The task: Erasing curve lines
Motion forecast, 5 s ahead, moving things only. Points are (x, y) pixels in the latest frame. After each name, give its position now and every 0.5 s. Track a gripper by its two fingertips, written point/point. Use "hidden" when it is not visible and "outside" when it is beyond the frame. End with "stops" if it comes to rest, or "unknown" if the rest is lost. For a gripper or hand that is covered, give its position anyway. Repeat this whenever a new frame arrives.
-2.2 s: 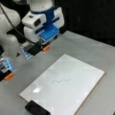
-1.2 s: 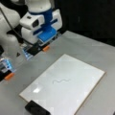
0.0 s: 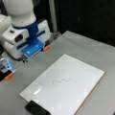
gripper: (27, 61)/(41, 51) (31, 73)/(44, 62) (35, 80)/(48, 68) (31, 87)/(45, 75) (31, 97)/(45, 84) (25, 108)/(39, 94) (22, 113)/(36, 99) (25, 113)/(38, 99) (27, 113)/(40, 100) outside/(41, 101) outside/(41, 101)

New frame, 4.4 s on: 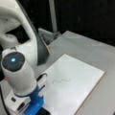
black whiteboard eraser: (38, 110) (38, 110) (38, 110) (38, 110) (38, 110) (39, 110) (40, 109) (41, 103) (44, 90) (43, 79) (43, 68)
gripper: outside/(41, 101) outside/(41, 101) outside/(42, 102) outside/(43, 104) outside/(43, 104) outside/(43, 106) (36, 113)/(43, 106) (35, 106)/(44, 99) (38, 90)/(47, 83) (41, 73)/(50, 67) (38, 67)/(46, 63)

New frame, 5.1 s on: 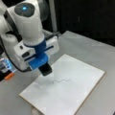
black whiteboard eraser: (43, 66) (42, 63) (41, 62) (42, 67) (41, 71) (41, 73) (41, 75) (43, 78) (45, 79) (46, 80) (48, 82)
gripper: (37, 67)/(46, 62) (37, 62)/(46, 58) (36, 60)/(46, 58) (37, 65)/(47, 63) (36, 69)/(45, 67) (36, 72)/(45, 69) (37, 73)/(46, 71) (40, 77)/(48, 74) (41, 78)/(49, 75) (43, 79)/(51, 76) (44, 81)/(52, 77)

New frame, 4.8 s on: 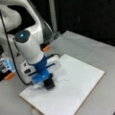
black whiteboard eraser: (47, 82) (49, 81) (51, 81) (53, 80) (56, 81) (60, 82) (66, 79) (72, 77) (76, 76) (70, 76) (57, 76)
gripper: (44, 80)/(51, 77) (44, 81)/(52, 78) (45, 81)/(52, 78) (49, 80)/(57, 76) (52, 80)/(60, 76) (56, 81)/(63, 77) (63, 77)/(70, 73) (67, 77)/(74, 72) (73, 75)/(80, 71) (68, 77)/(76, 73) (51, 73)/(60, 69)

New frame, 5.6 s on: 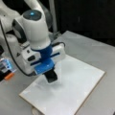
black whiteboard eraser: (49, 74) (43, 74) (38, 82) (36, 92) (36, 100) (36, 104) (37, 107) (38, 109) (38, 109) stops
gripper: (43, 73)/(52, 70) (37, 75)/(46, 70) (32, 84)/(41, 77) (29, 93)/(37, 86) (30, 105)/(38, 96) (32, 112)/(40, 103) (32, 113)/(40, 105) (33, 113)/(41, 105) (34, 113)/(41, 105) outside/(43, 102) (24, 105)/(38, 91)

